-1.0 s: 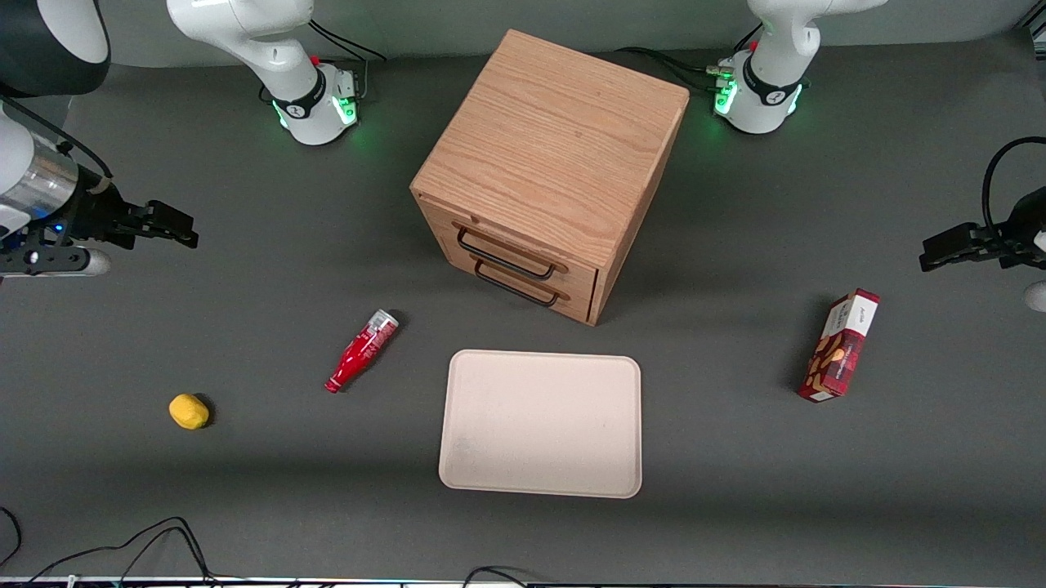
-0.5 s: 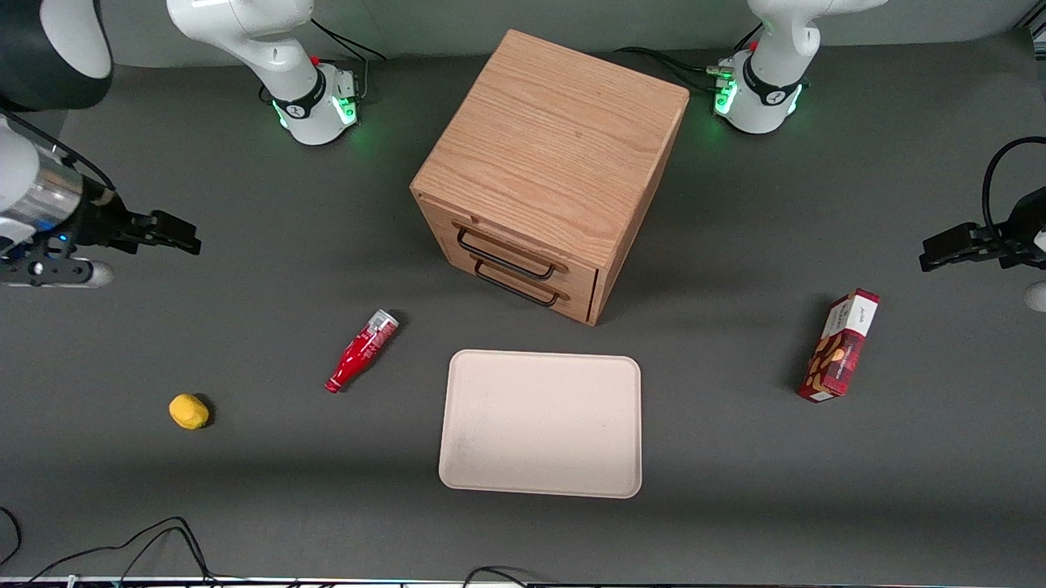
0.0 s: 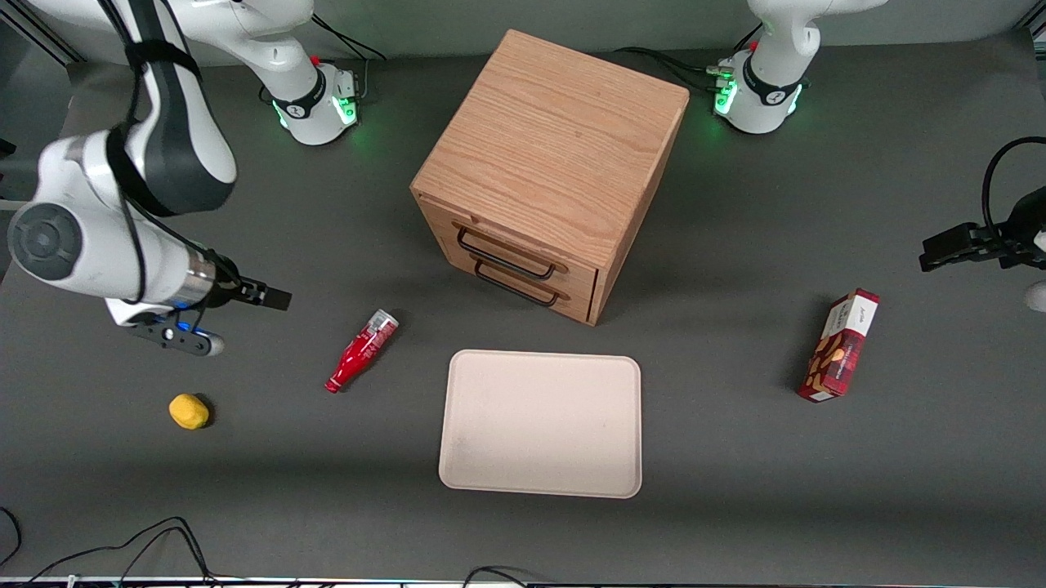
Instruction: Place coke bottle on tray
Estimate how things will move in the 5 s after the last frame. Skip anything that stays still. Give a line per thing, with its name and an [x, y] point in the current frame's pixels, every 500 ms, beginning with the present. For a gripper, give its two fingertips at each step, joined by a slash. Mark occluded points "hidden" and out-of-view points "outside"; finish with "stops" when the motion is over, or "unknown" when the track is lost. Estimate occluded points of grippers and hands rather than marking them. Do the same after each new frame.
red coke bottle: [361, 350] [361, 350] [361, 350] [361, 349] [359, 348] [349, 347] [309, 337] [346, 357] [398, 384] [450, 410] [460, 423]
gripper: [240, 286]/[287, 300] [307, 314]/[345, 337] [343, 331]/[375, 357] [351, 328]/[381, 353] [358, 334]/[376, 348] [355, 337]/[372, 351] [311, 319]/[332, 336] [286, 310]/[313, 326] [397, 357]/[426, 360] [439, 393]/[466, 395] [449, 408]/[474, 410]

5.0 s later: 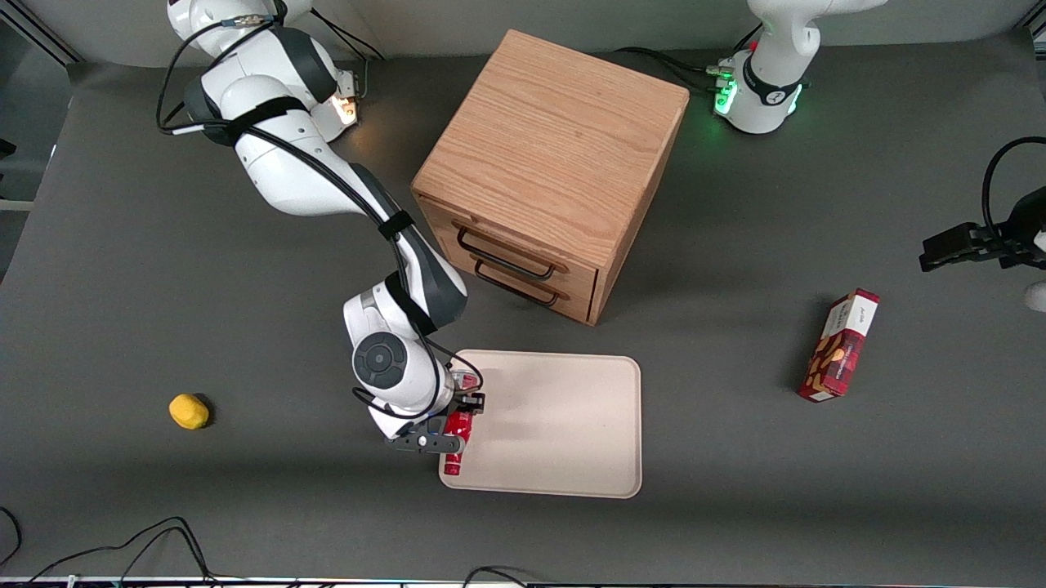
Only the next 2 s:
gripper: [449, 408]/[474, 410] [458, 409]/[483, 411] [450, 410]/[490, 411] [439, 410]/[484, 413] [356, 373]/[405, 381]

